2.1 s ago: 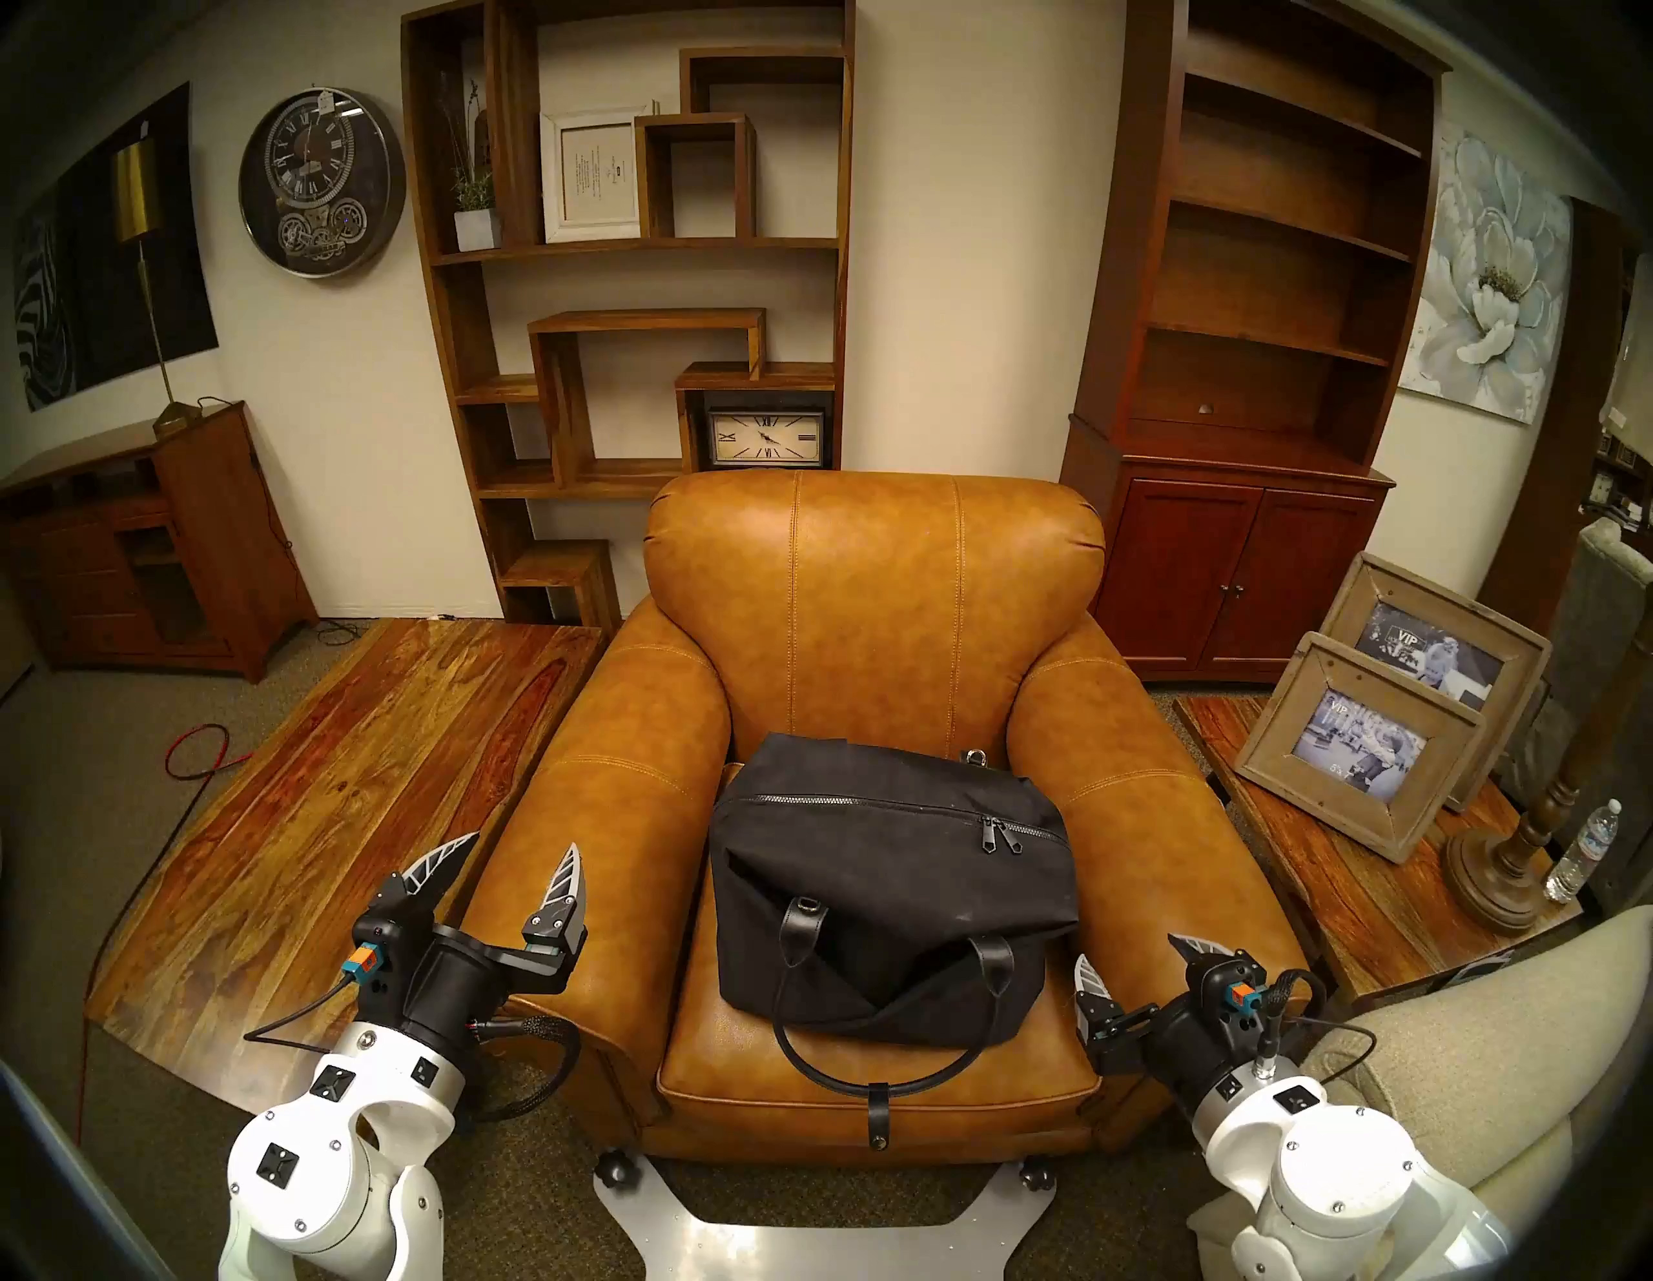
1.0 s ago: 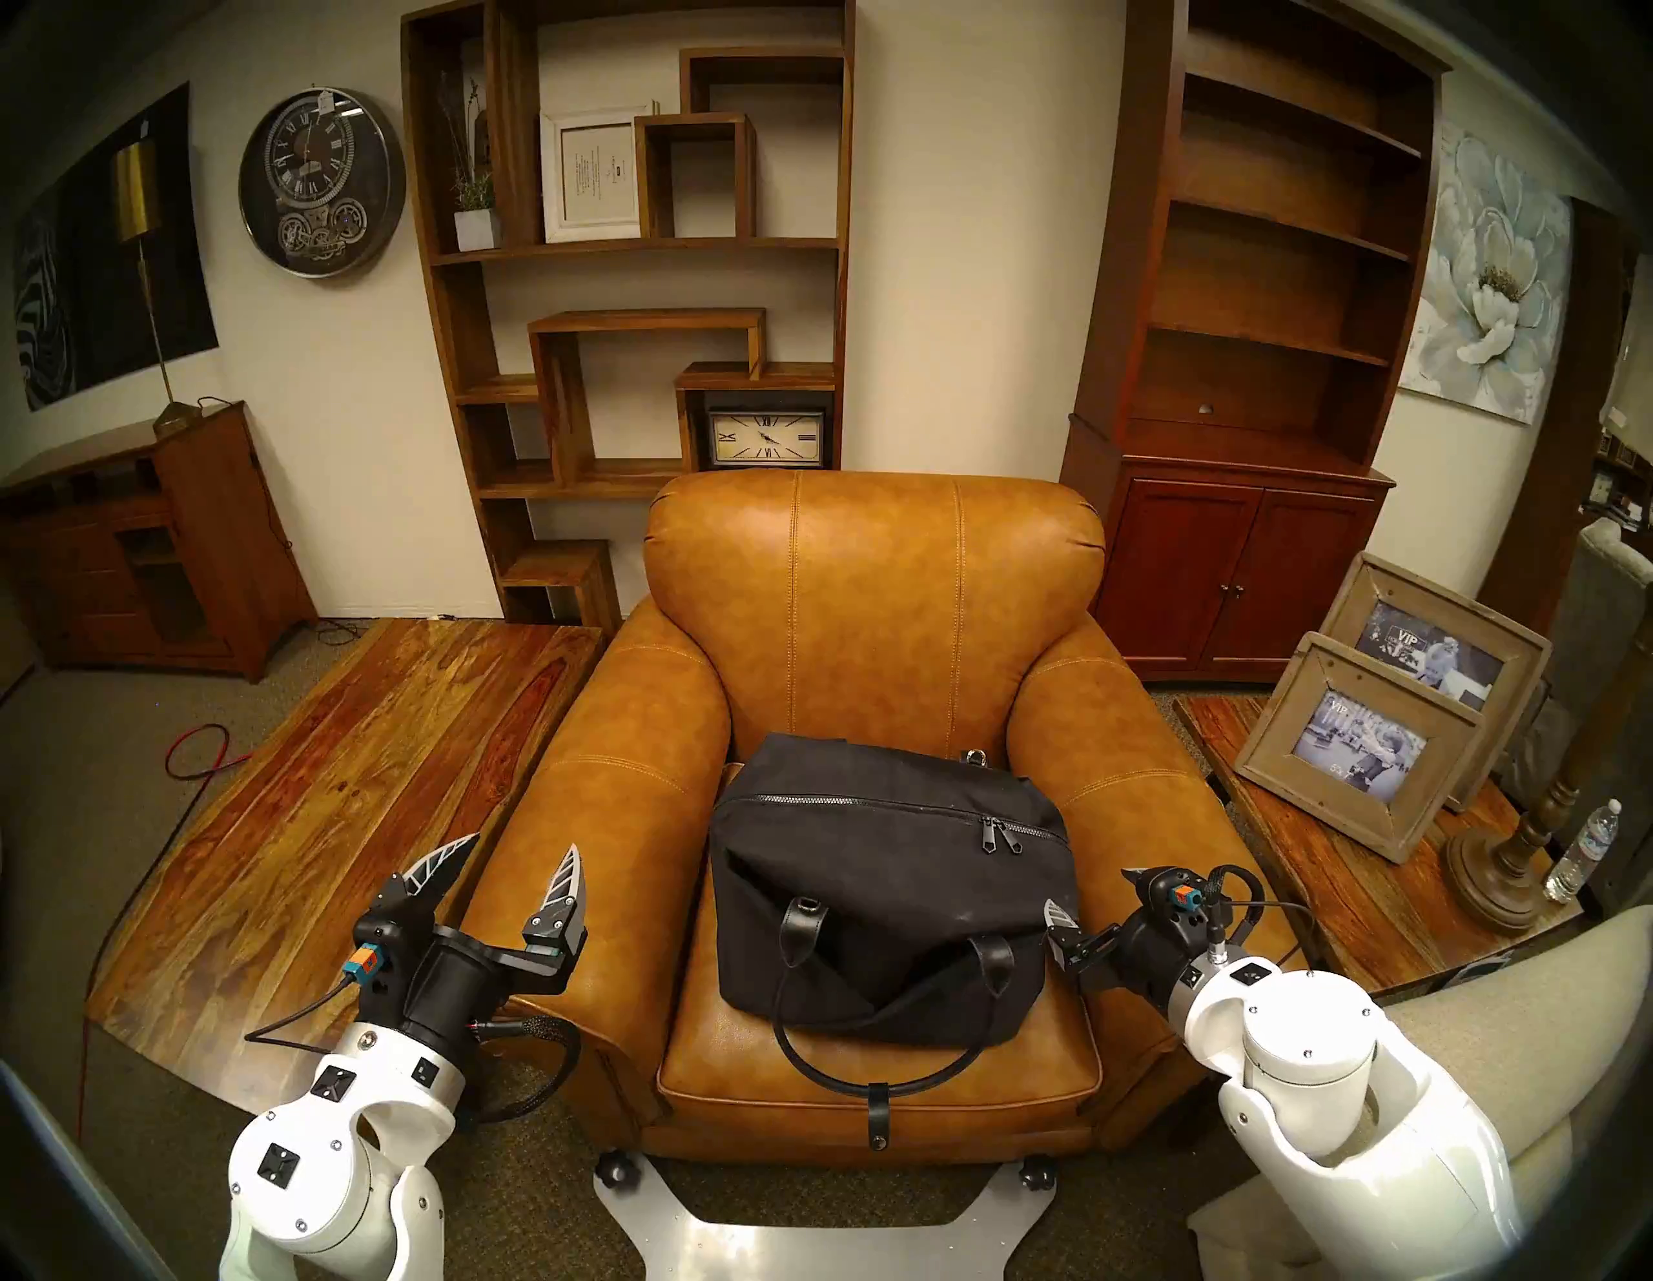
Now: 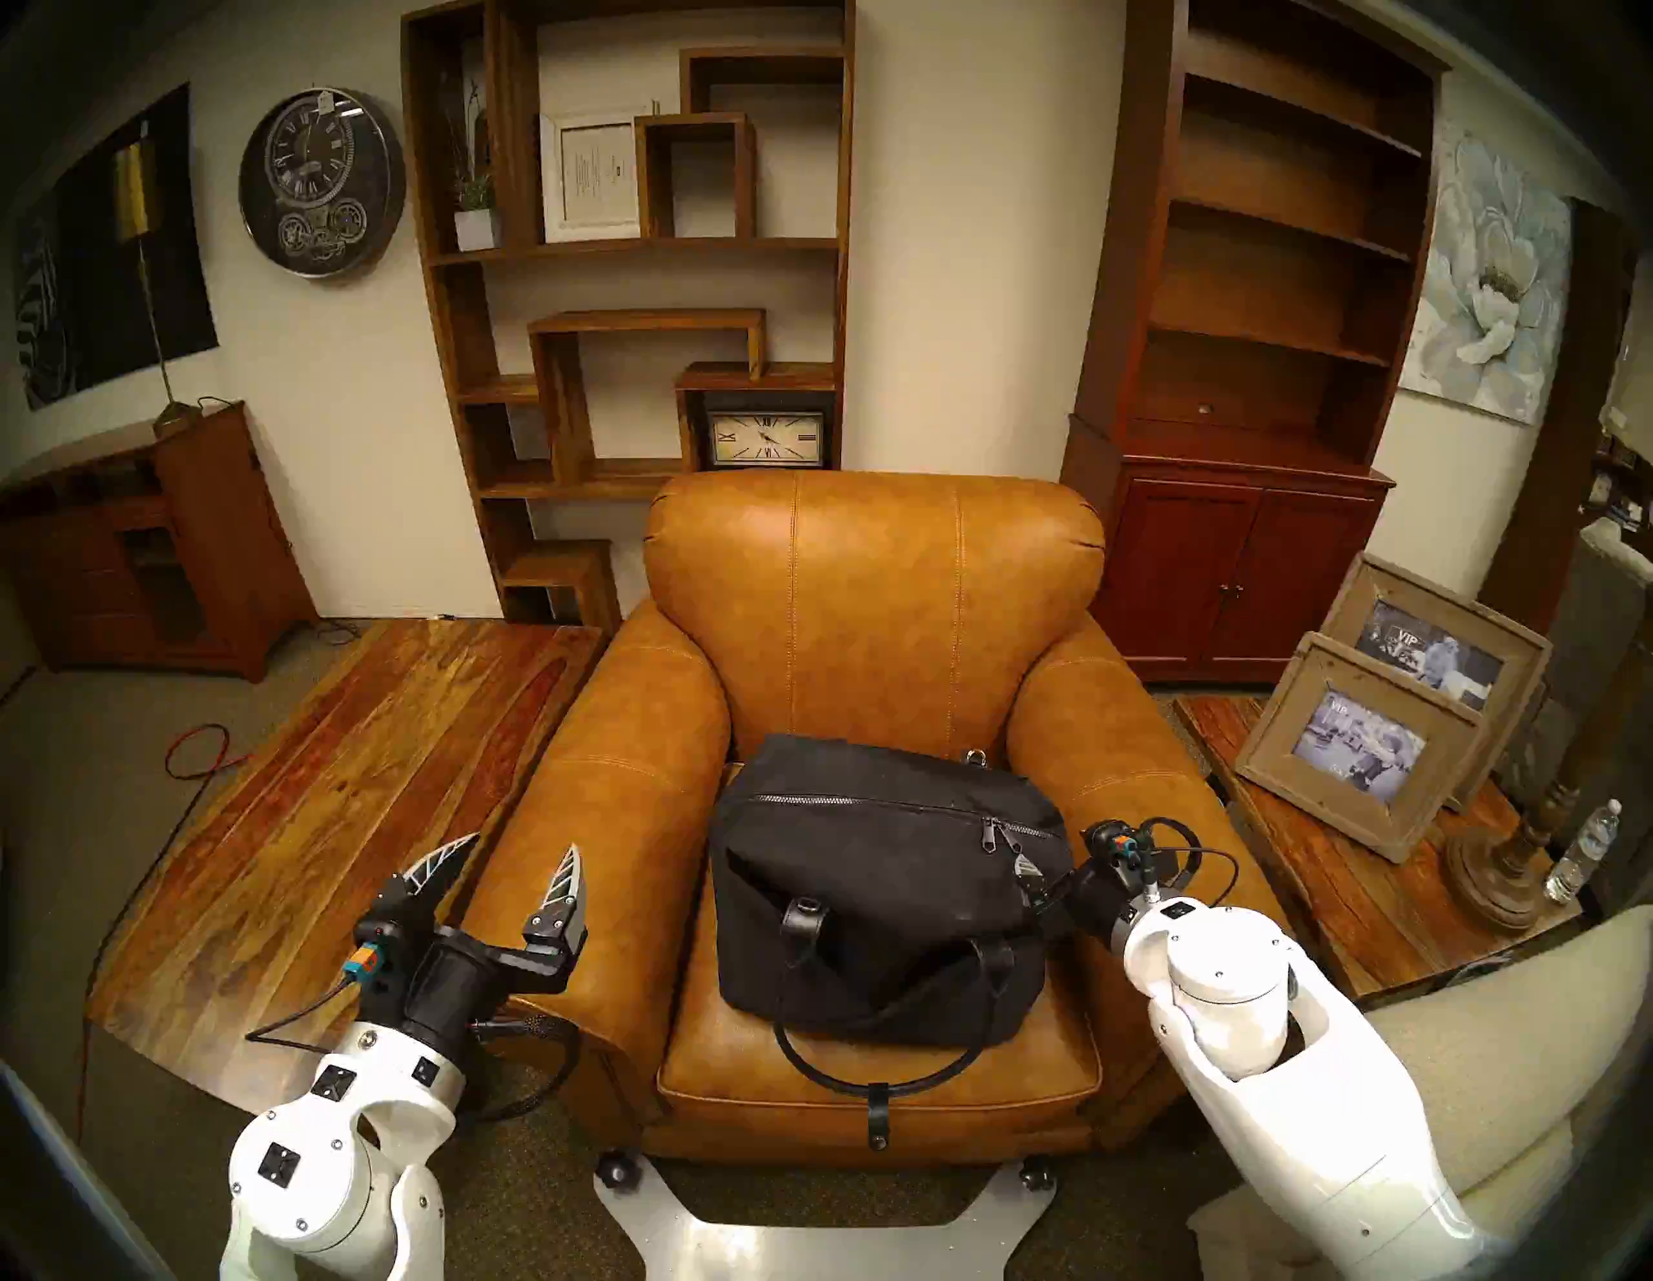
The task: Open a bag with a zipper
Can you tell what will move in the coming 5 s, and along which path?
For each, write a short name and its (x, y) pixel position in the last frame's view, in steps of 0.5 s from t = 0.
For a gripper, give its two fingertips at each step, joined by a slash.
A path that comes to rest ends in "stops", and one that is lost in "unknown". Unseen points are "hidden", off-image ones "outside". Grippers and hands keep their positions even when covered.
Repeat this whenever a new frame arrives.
robot's right gripper: (1081, 830)/(1015, 857) (1049, 829)/(1007, 846) (1020, 827)/(999, 837) (1013, 823)/(992, 837) (1013, 824)/(1002, 831) (1054, 833)/(1052, 834) (1071, 835)/(1042, 851) (1054, 831)/(998, 866) (1050, 826)/(1008, 855) (1024, 825)/(995, 847) (1007, 823)/(987, 841)

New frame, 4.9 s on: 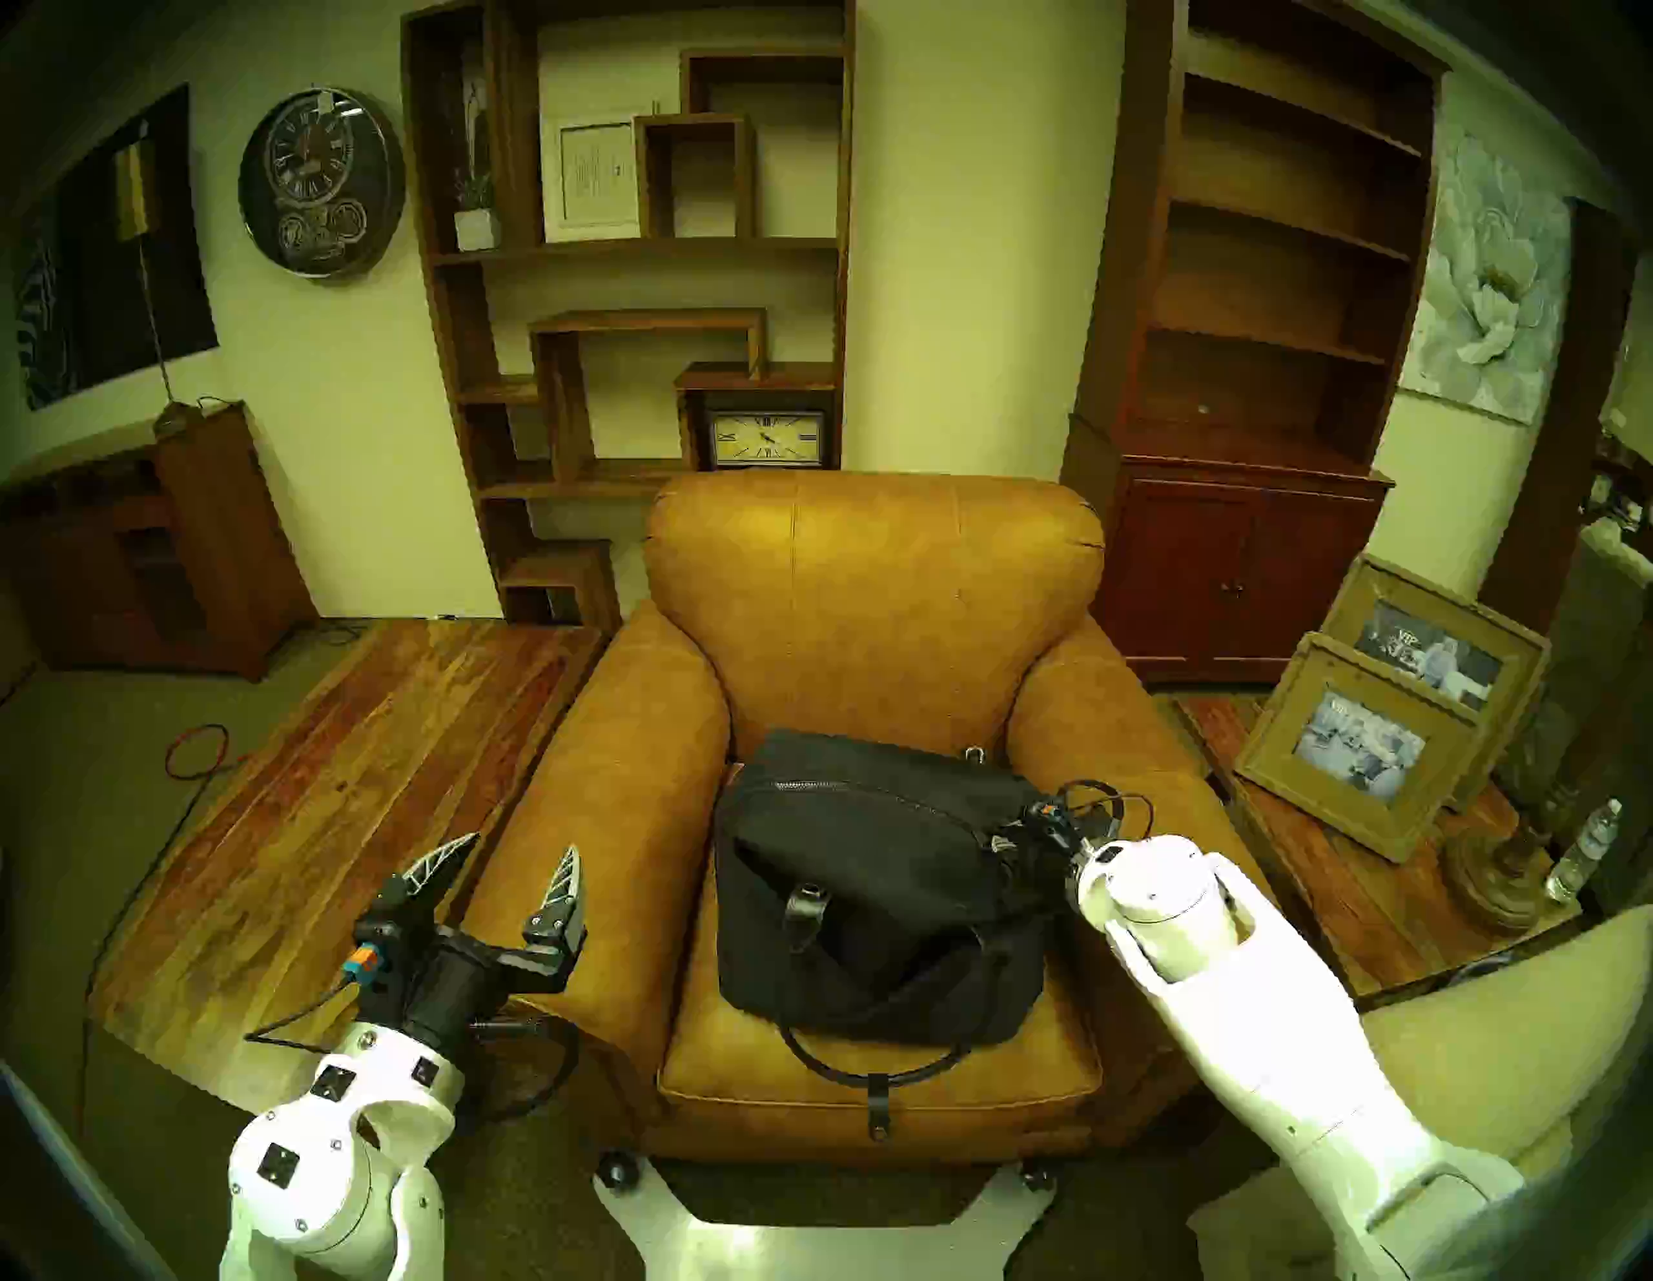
robot's right gripper: (1009, 824)/(988, 841) (1002, 827)/(982, 846) (993, 835)/(982, 845) (1009, 835)/(1007, 837) (1043, 827)/(1041, 828) (1082, 822)/(1080, 824) (1104, 845)/(1102, 847) (1112, 797)/(1080, 820) (1125, 804)/(1084, 838) (1105, 817)/(1061, 862) (1098, 812)/(1057, 857)

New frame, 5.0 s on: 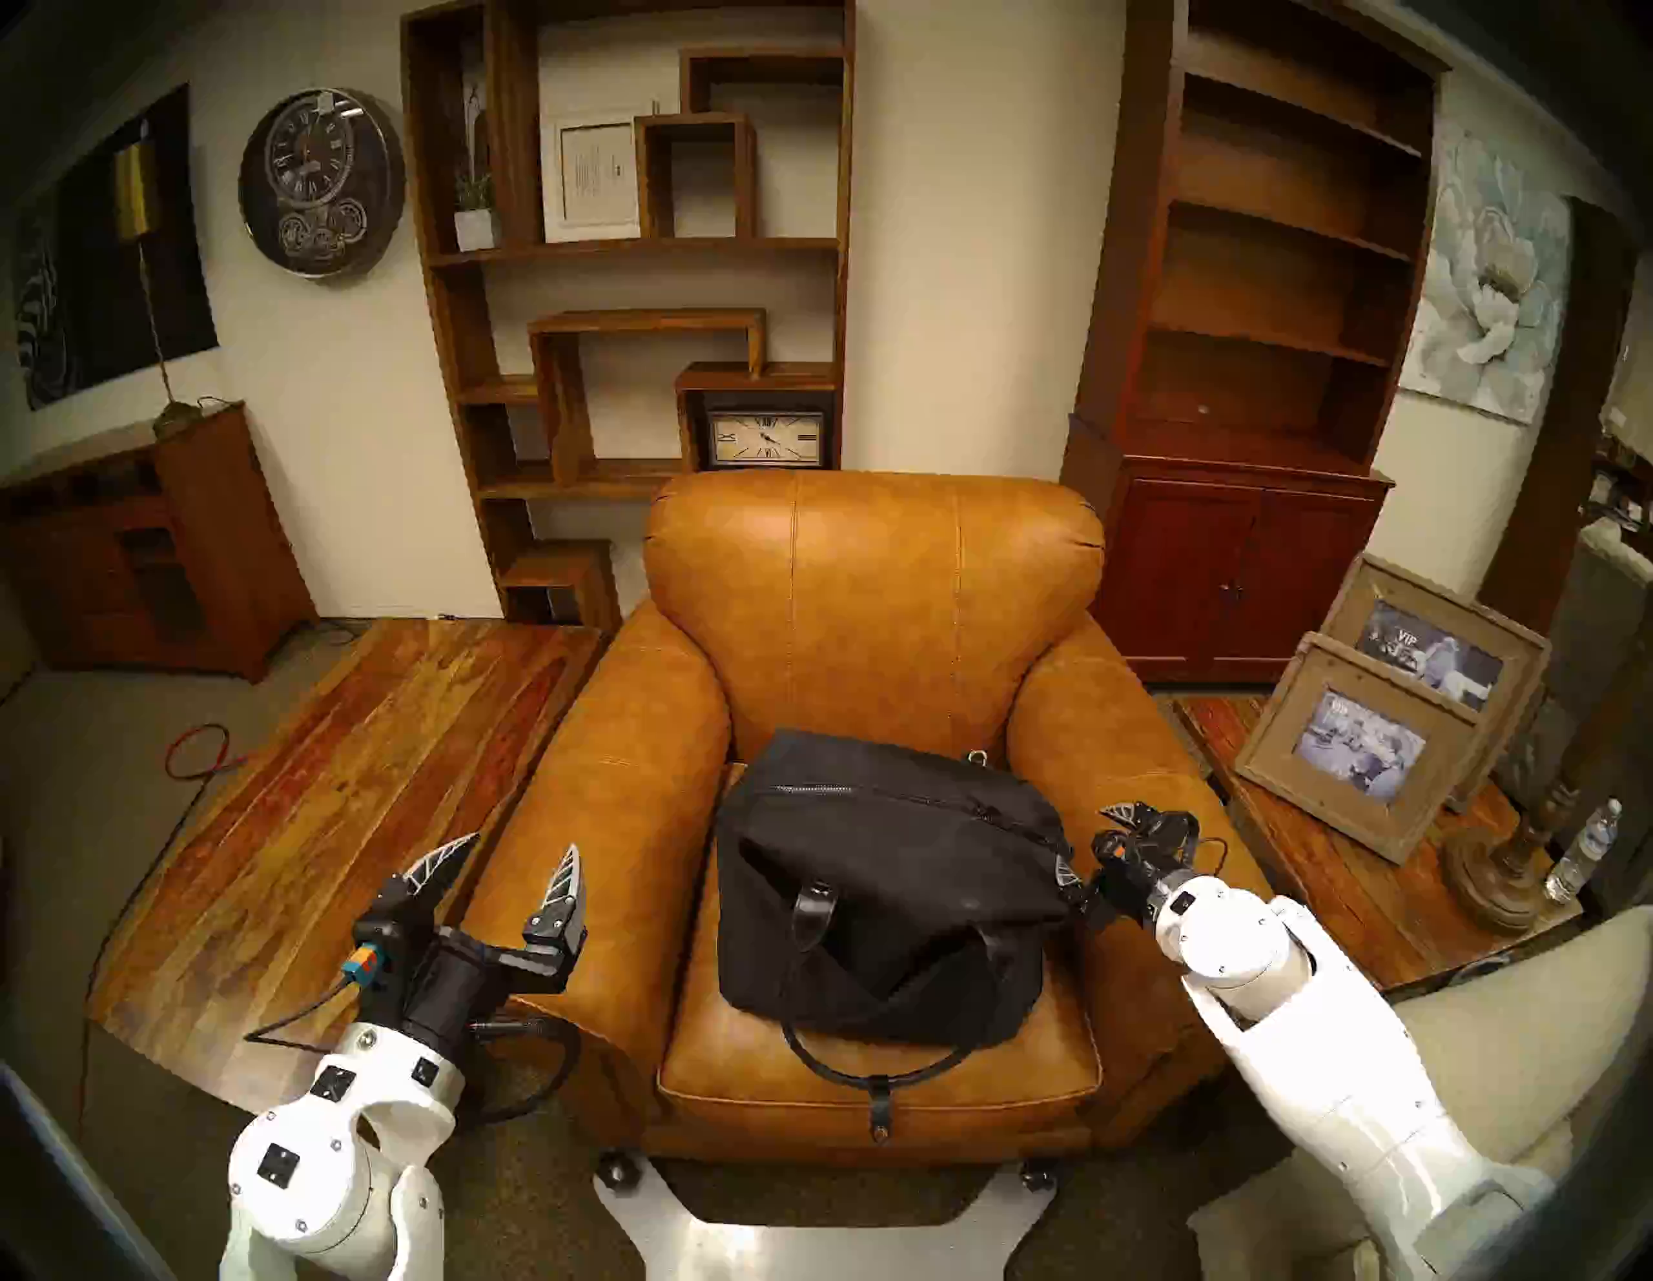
robot's right gripper: (1098, 812)/(1057, 857) (1070, 823)/(1052, 847) (1075, 820)/(1064, 836) (1090, 837)/(1089, 839) (1080, 838)/(1067, 855) (1073, 832)/(1046, 875) (1064, 852)/(1050, 875) (1078, 821)/(1066, 846) (1085, 820)/(1066, 863) (1065, 826)/(1048, 871) (1050, 830)/(1041, 856)

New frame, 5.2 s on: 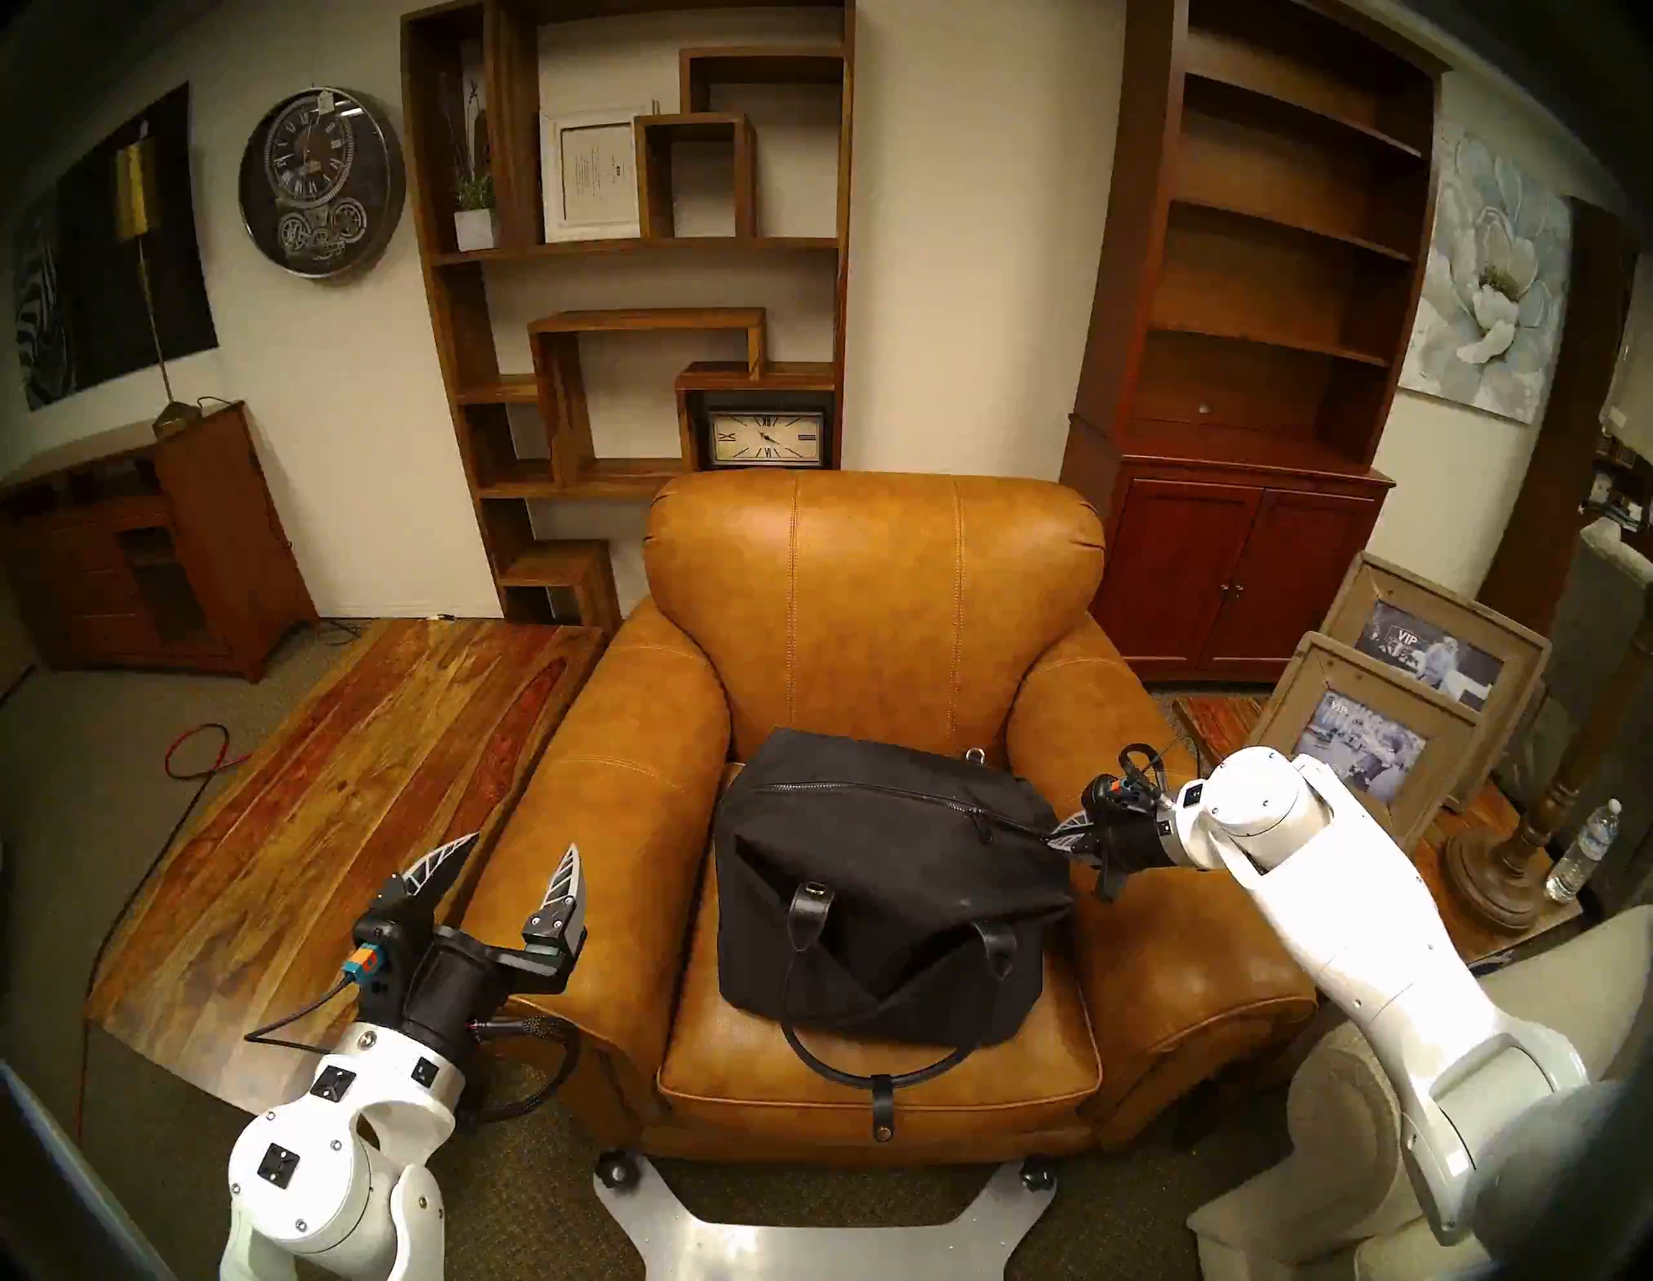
robot's right gripper: (1054, 830)/(1047, 849) (1061, 838)/(1058, 847) (1064, 842)/(1060, 854) (1067, 840)/(1061, 854) (1069, 846)/(1068, 848) (1072, 839)/(1067, 850) (1074, 842)/(1067, 857) (1074, 851)/(1073, 853) (1082, 852)/(1081, 854) (1086, 840)/(1085, 841) (1096, 836)/(1094, 837)

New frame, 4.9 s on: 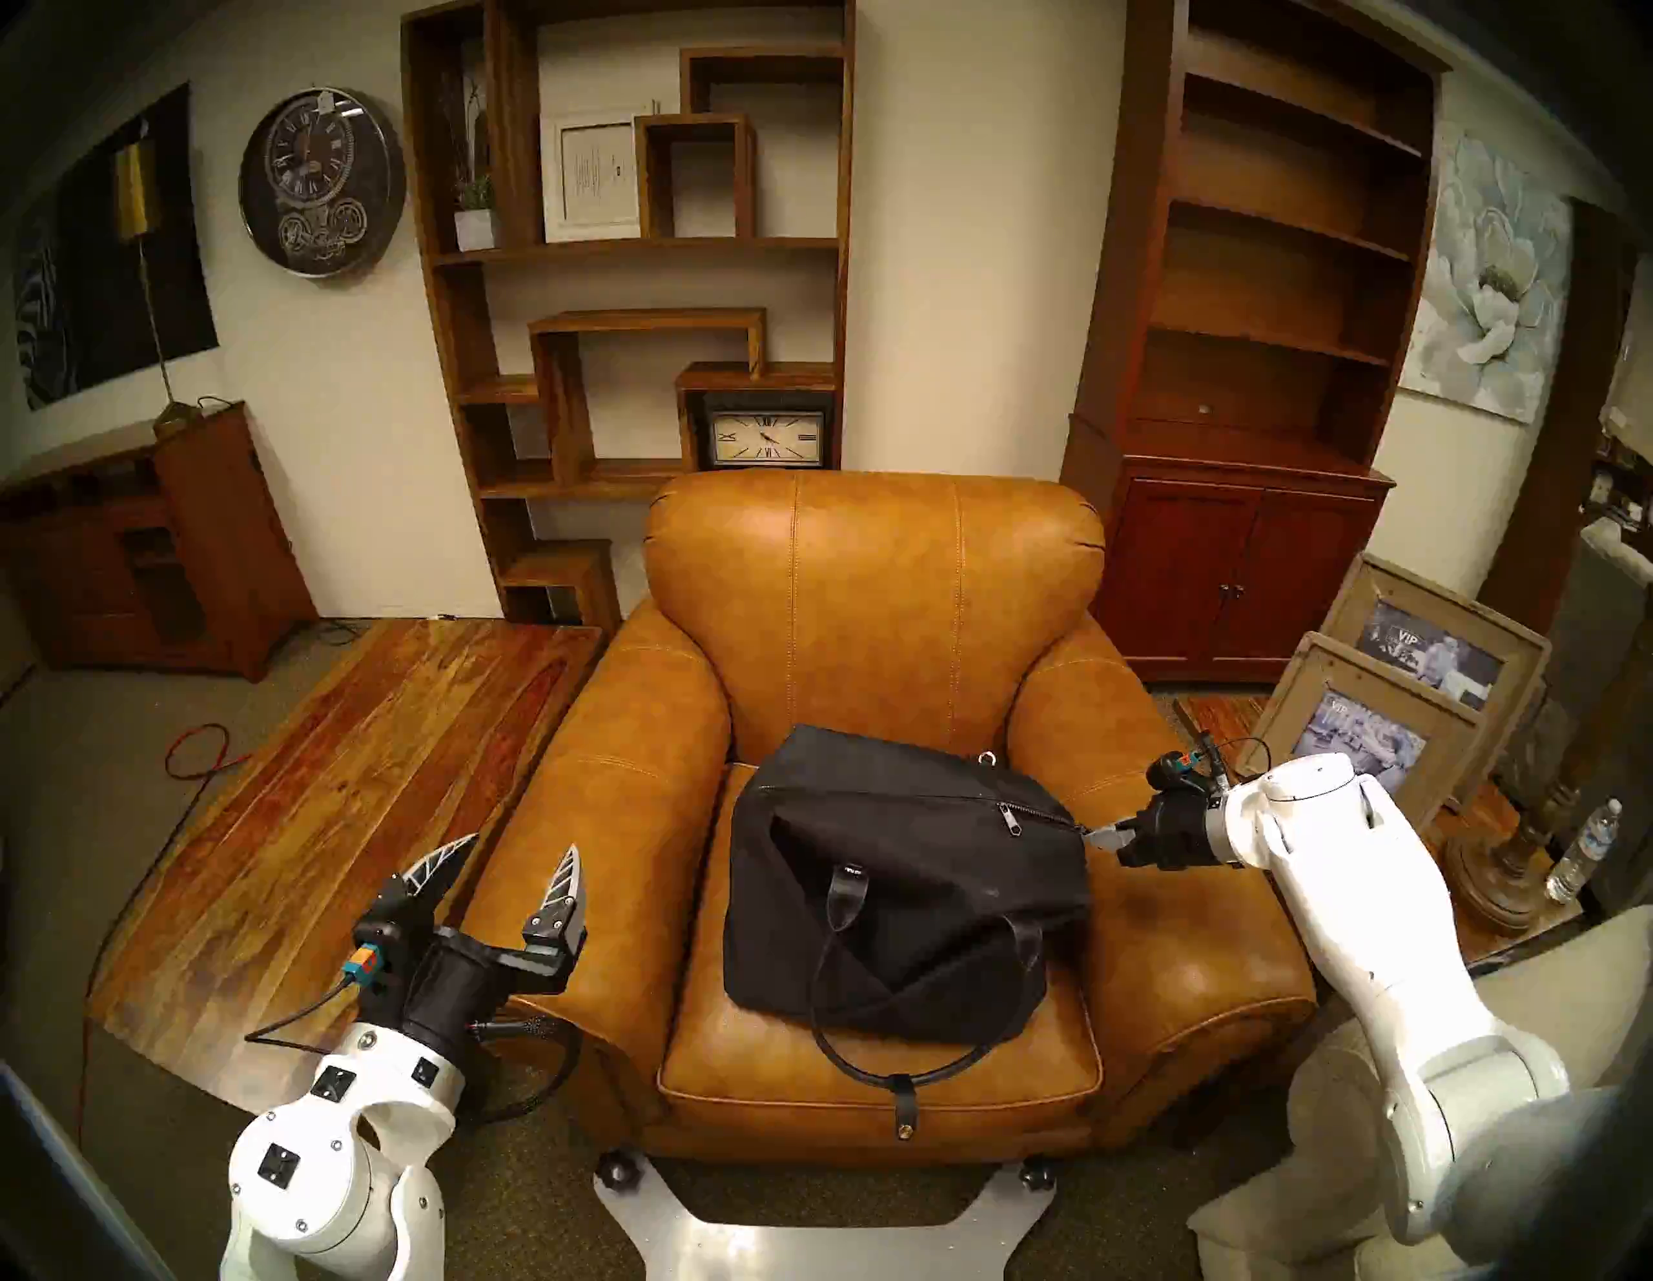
robot's right gripper: (1092, 835)/(1091, 836) (1099, 846)/(1097, 847) (1081, 853)/(1080, 853) (1075, 855)/(1074, 856) (1138, 812)/(1095, 832) (1123, 792)/(1083, 816) (1052, 846)/(1017, 875) (1035, 839)/(996, 869) (1052, 822)/(997, 844) (1060, 842)/(997, 855) (1041, 839)/(979, 851)

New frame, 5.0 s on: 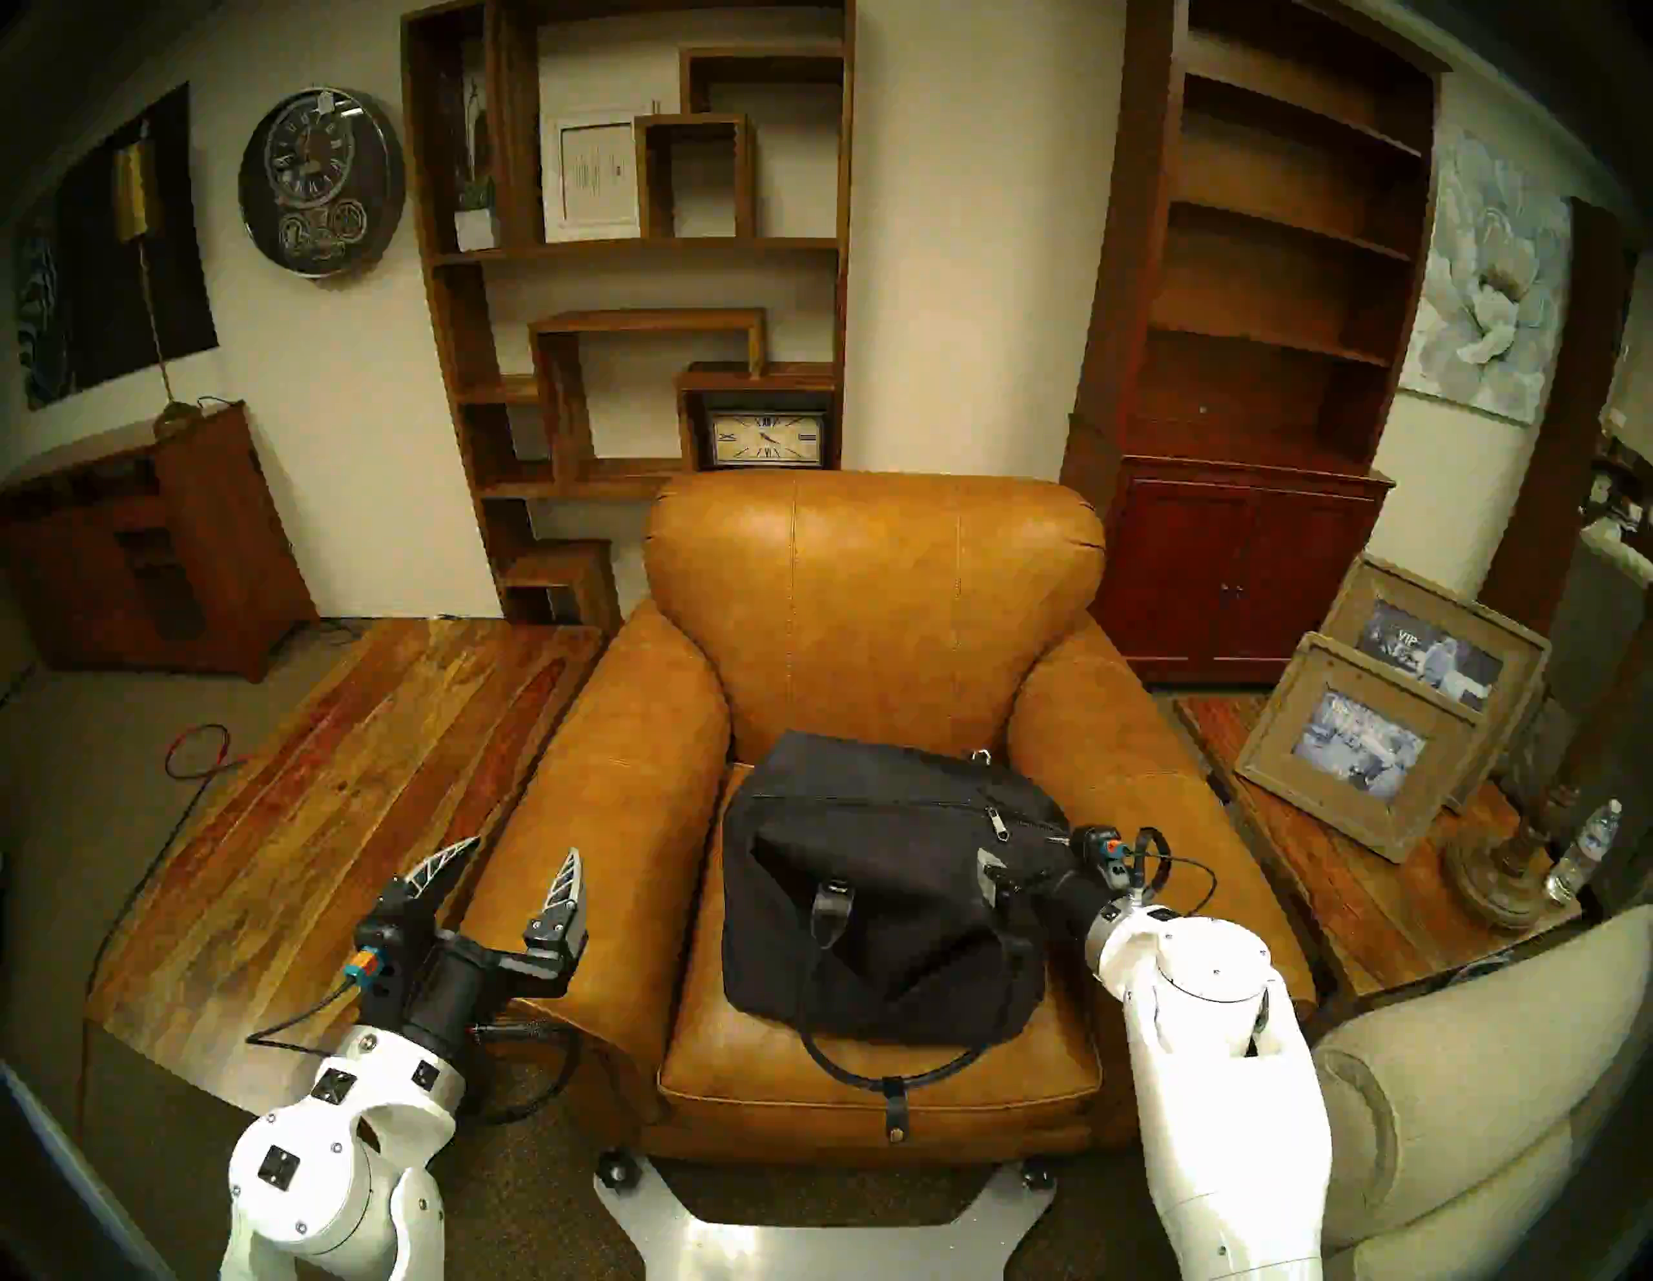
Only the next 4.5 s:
robot's right gripper: (1041, 839)/(979, 851) (1025, 840)/(976, 850) (1014, 831)/(983, 837) (992, 831)/(984, 833) (995, 832)/(988, 833) (1006, 798)/(949, 807) (990, 794)/(962, 798) (983, 782)/(981, 782) (978, 772)/(977, 773) (935, 792)/(933, 792)

